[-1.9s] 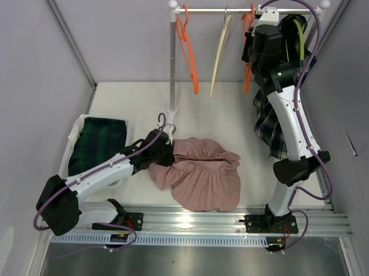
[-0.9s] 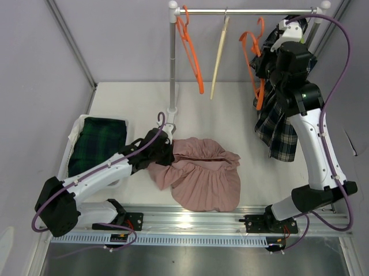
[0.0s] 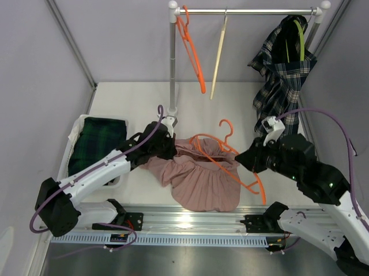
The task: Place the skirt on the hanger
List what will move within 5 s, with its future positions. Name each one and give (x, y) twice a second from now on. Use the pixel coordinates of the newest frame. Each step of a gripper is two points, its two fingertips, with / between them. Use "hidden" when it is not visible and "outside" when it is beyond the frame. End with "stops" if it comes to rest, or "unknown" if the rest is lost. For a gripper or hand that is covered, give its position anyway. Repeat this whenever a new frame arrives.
orange plastic hanger: (227, 160) (225, 162) (224, 164) (220, 161) (216, 158) (211, 159) (203, 158) (201, 159) stops
robot's left gripper: (176, 152)/(176, 152) (177, 152)/(177, 152) (178, 150)/(178, 150) (179, 149)/(179, 149) (176, 151)/(176, 151) (176, 146)/(176, 146) (181, 150)/(182, 150) (180, 156)/(186, 159) (187, 145)/(195, 149) (191, 142)/(200, 146) (196, 142)/(199, 143)
robot's right gripper: (237, 156)/(238, 156) (238, 162)/(240, 162) (235, 161)/(237, 161) (231, 161)/(233, 160) (222, 154)/(224, 153) (220, 160)/(222, 159) (209, 157)/(211, 156) stops

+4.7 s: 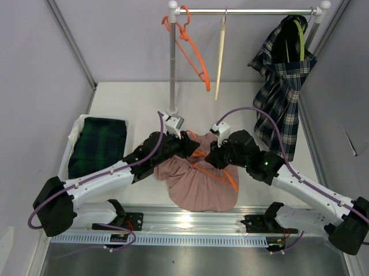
orange plastic hanger: (199, 159) (199, 158) (200, 158) (200, 158) (199, 158) (197, 157) (192, 155) (189, 152) (189, 151) (191, 149) (197, 153)
robot's left gripper: (195, 142)/(199, 144) (195, 142)/(197, 142) (193, 142)/(195, 142) (192, 142)/(192, 142) (192, 142)/(192, 142) (190, 141)/(190, 141) (180, 135)/(180, 135) (173, 132)/(174, 132) (172, 131)/(173, 132) (174, 133)/(174, 133) (180, 135)/(180, 135)
robot's right gripper: (206, 158)/(207, 158) (207, 158)/(215, 153) (230, 142)/(245, 142) (226, 153)/(234, 154) (219, 159)/(226, 160) (221, 159)/(222, 159) (227, 152)/(227, 152) (232, 153)/(232, 153) (236, 148)/(236, 148) (240, 142)/(240, 142) (240, 140)/(240, 140)

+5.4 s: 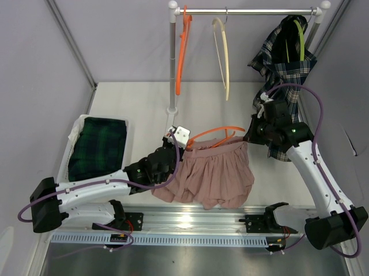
pink pleated skirt: (207, 174) (209, 173) (211, 171) (215, 168) (217, 166) (216, 166) (215, 166) (212, 165) (208, 165) (205, 166) (205, 167)
orange plastic hanger: (199, 152) (201, 152) (204, 151) (207, 148) (209, 147) (210, 148) (207, 149) (203, 149) (200, 149) (195, 147) (193, 147)
robot's left gripper: (181, 136)/(182, 137) (182, 137)/(182, 137) (186, 137)/(187, 137) (187, 137)/(187, 138) (189, 138)/(190, 138) (193, 139)/(193, 139) (194, 140)/(194, 140) (185, 141)/(185, 141) (181, 140)/(181, 140) (177, 134)/(177, 134) (175, 134)/(175, 134)
robot's right gripper: (245, 138)/(245, 138) (248, 138)/(248, 138) (249, 131)/(249, 131) (251, 128)/(251, 128) (253, 125)/(253, 125) (246, 127)/(246, 127) (249, 128)/(249, 128) (253, 132)/(253, 132) (246, 132)/(246, 132) (242, 141)/(242, 141) (241, 142)/(241, 142)

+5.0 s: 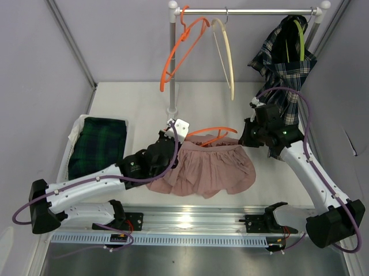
pink pleated skirt: (205, 167) (205, 166) (206, 164) (206, 164) (209, 162) (214, 159) (216, 160) (216, 164) (216, 167) (220, 171) (222, 175)
orange plastic hanger: (193, 147) (194, 147) (194, 147) (195, 147) (200, 146) (207, 143) (208, 142) (208, 144) (208, 146) (211, 146) (213, 147)
robot's left gripper: (175, 133)/(175, 133) (175, 135)/(175, 135) (174, 135)/(174, 135) (174, 137)/(174, 137) (183, 129)/(183, 129) (199, 126)/(199, 126) (203, 126)/(203, 126) (206, 125)/(206, 125) (207, 129)/(207, 129) (206, 130)/(206, 130) (209, 125)/(212, 130)
robot's right gripper: (240, 142)/(240, 142) (242, 132)/(242, 132) (241, 133)/(241, 133) (241, 131)/(241, 131) (231, 127)/(231, 127) (222, 124)/(222, 124) (226, 130)/(227, 130) (228, 132)/(240, 127) (216, 137)/(227, 126) (213, 143)/(218, 138) (218, 145)/(219, 143)

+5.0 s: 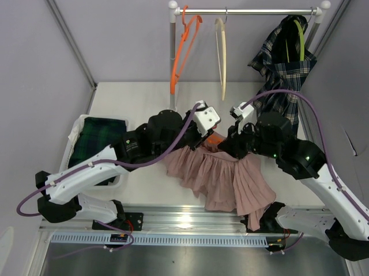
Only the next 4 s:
pink pleated skirt: (222, 175) (232, 156) (240, 125) (249, 94) (255, 72) (256, 75) (260, 80) stops
orange plastic hanger: (213, 147) (229, 124) (246, 90) (263, 56) (272, 34) (273, 37) (274, 40) stops
robot's left gripper: (208, 124)/(213, 131) (194, 113)/(206, 126) (165, 117)/(178, 129) (160, 134)/(171, 144) (159, 139)/(170, 149) (162, 141)/(172, 150) (161, 140)/(173, 150) (154, 134)/(168, 144) (155, 141)/(170, 151)
robot's right gripper: (219, 145)/(220, 143) (242, 145)/(244, 144) (260, 110)/(261, 111) (265, 57)/(267, 58) (269, 37)/(270, 38) (270, 43)/(272, 43) (265, 49)/(283, 57) (264, 89)/(284, 95) (234, 143)/(250, 144)

